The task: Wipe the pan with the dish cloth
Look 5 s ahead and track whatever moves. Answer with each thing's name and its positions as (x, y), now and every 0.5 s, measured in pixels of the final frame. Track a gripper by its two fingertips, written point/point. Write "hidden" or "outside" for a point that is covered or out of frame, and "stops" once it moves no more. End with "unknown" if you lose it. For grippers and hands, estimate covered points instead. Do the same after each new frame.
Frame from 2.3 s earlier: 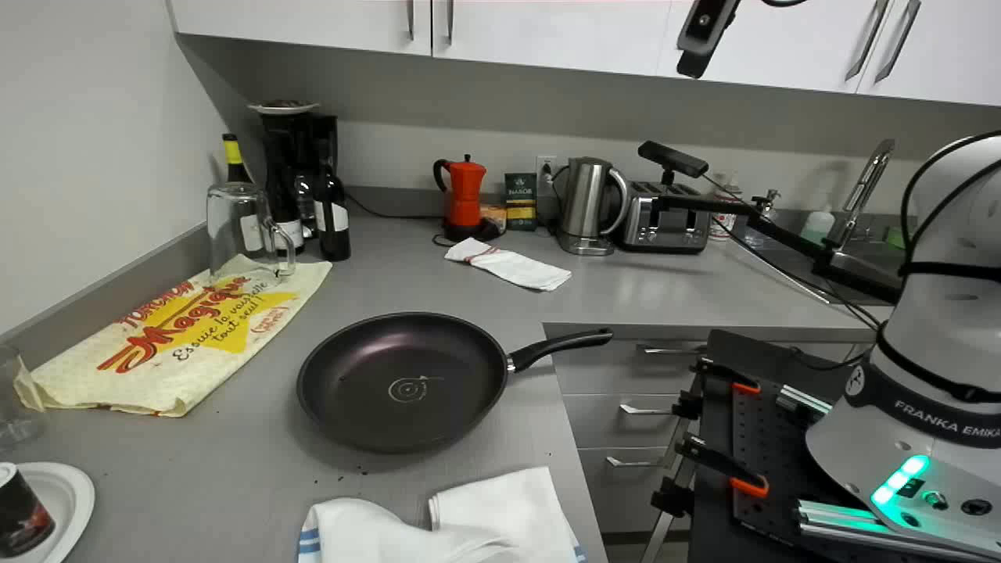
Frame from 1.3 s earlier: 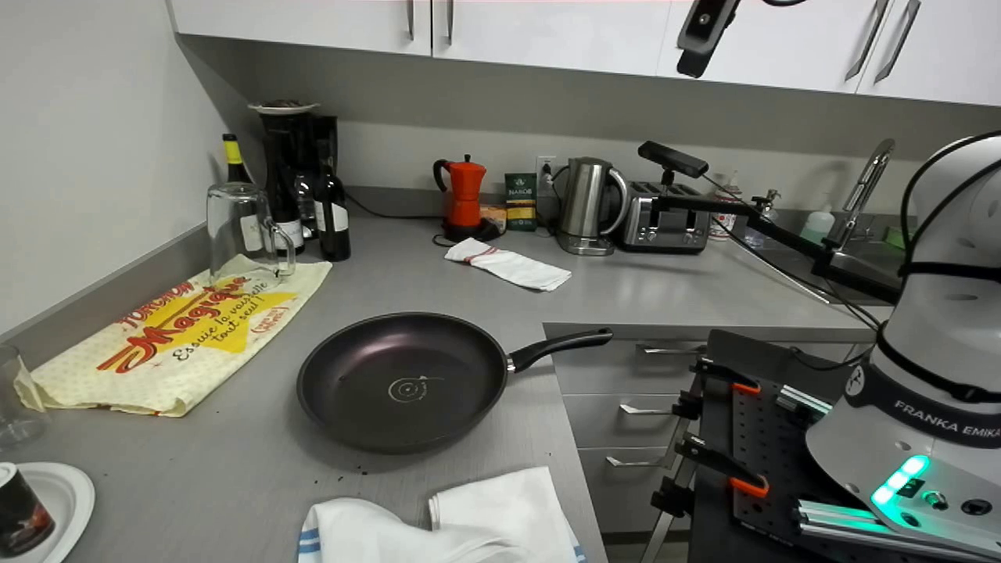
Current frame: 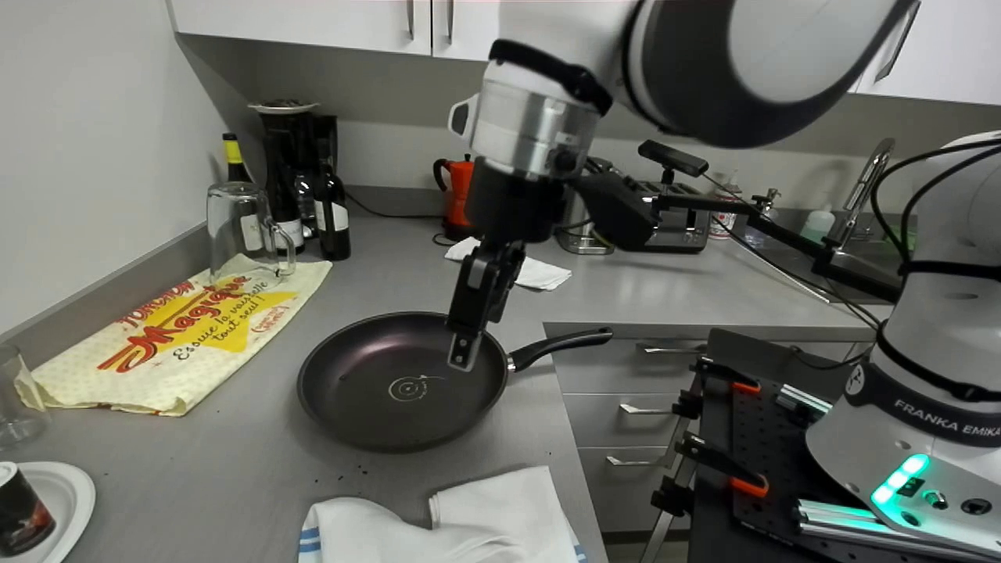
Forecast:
white dish cloth with blue stripes: (400, 544) (400, 544) (400, 544) (400, 544) (399, 546) (391, 553) (376, 552) (351, 487) (357, 397) (391, 361) (411, 375)
gripper: (487, 319)/(459, 363) (438, 378)/(404, 422) (392, 434)/(343, 480) (396, 482)/(341, 537) (405, 527)/outside (391, 552)/outside (372, 561)/outside (333, 477)/(324, 486) (336, 354)/(328, 359) (385, 330)/(379, 333) (397, 354)/(391, 357)

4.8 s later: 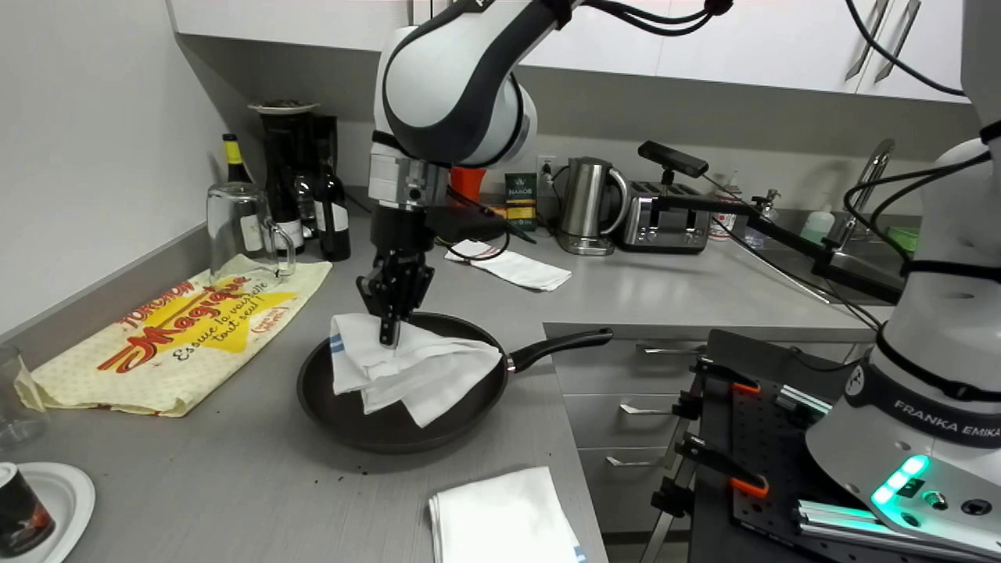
white dish cloth with blue stripes: (410, 366) (414, 389) (418, 411) (420, 417) (424, 414) (430, 381) (429, 348) (417, 316) (391, 300) (339, 370) (315, 487)
gripper: (396, 342)/(390, 346) (400, 372)/(394, 375) (402, 417)/(396, 421) (406, 433)/(401, 438) (418, 435)/(414, 441) (423, 408)/(421, 415) (438, 352)/(436, 358) (430, 322)/(428, 328) (393, 272)/(390, 279) (309, 329)/(301, 338) (308, 452)/(296, 465)

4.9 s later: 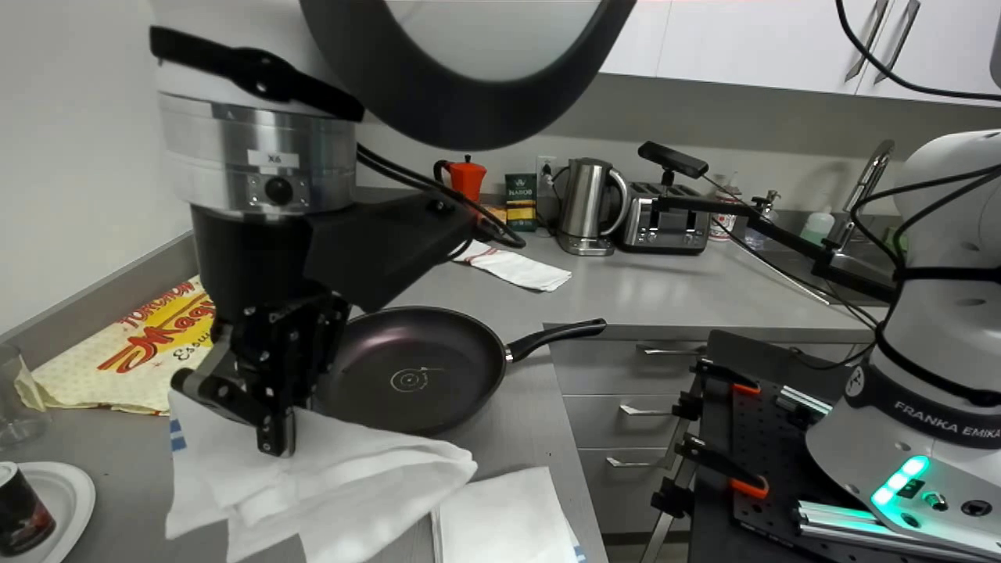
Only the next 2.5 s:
white dish cloth with blue stripes: (307, 482) (338, 503) (367, 524) (373, 534) (380, 545) (383, 551)
gripper: (292, 432)/(280, 445) (363, 489)/(353, 502) (345, 503)/(335, 515) (375, 507)/(348, 550) (426, 475)/outside (488, 373)/(463, 447)

